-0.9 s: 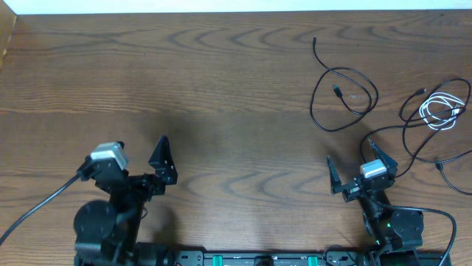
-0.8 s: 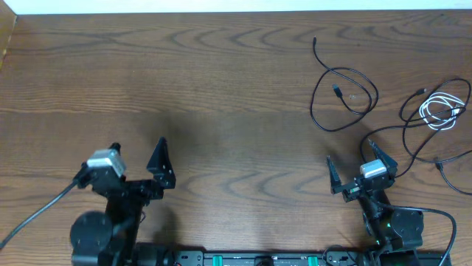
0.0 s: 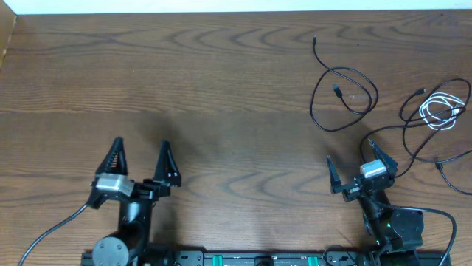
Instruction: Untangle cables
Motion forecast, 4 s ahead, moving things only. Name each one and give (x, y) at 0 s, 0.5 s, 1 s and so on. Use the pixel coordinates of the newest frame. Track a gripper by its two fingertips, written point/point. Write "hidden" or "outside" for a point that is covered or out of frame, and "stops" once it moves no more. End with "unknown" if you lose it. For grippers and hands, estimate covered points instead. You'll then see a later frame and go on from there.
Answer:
robot's left gripper: (123, 137)/(164, 140) (141, 140)/(178, 142) (143, 151)/(180, 150) stops

